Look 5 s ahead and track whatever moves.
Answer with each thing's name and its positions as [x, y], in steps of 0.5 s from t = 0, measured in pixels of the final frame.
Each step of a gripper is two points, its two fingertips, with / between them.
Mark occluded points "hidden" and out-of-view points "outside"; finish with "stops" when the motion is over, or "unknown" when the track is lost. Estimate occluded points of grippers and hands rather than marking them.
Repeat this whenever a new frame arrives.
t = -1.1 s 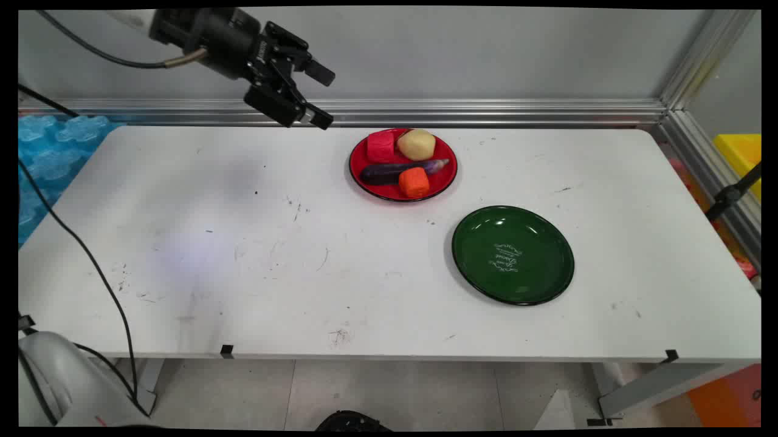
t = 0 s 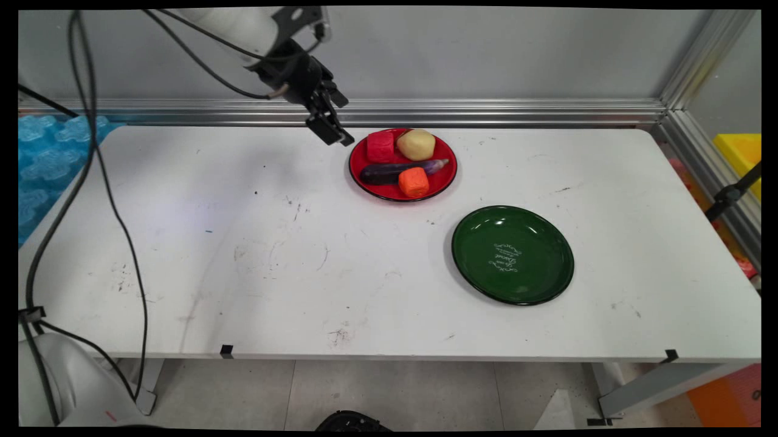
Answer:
purple eggplant: [401, 171] [401, 171] [401, 171] [401, 171] [401, 172] [402, 168] [403, 155] [394, 145] [381, 154] [378, 183] [384, 214]
robot gripper: [351, 142]/[345, 103] [362, 158]/[361, 123] [373, 175]/[373, 142] [379, 182]/[378, 156] [381, 184]/[379, 165] [381, 180]/[379, 165] [380, 167]/[378, 153] [369, 157]/[369, 144] [353, 166]/[357, 152] [348, 193]/[352, 178] [352, 222]/[357, 207]

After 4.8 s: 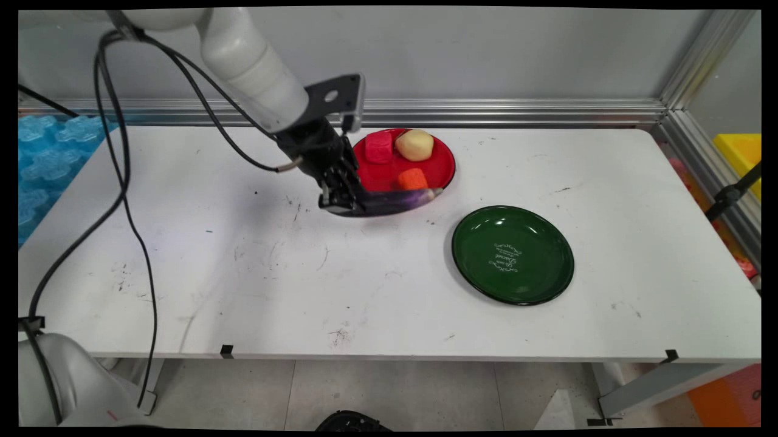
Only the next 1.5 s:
purple eggplant: [381, 203] [387, 228] [391, 243] [393, 249]
robot gripper: [349, 211]/[354, 197] [355, 235]/[361, 221] [359, 252]/[367, 232] [362, 263]/[376, 231]

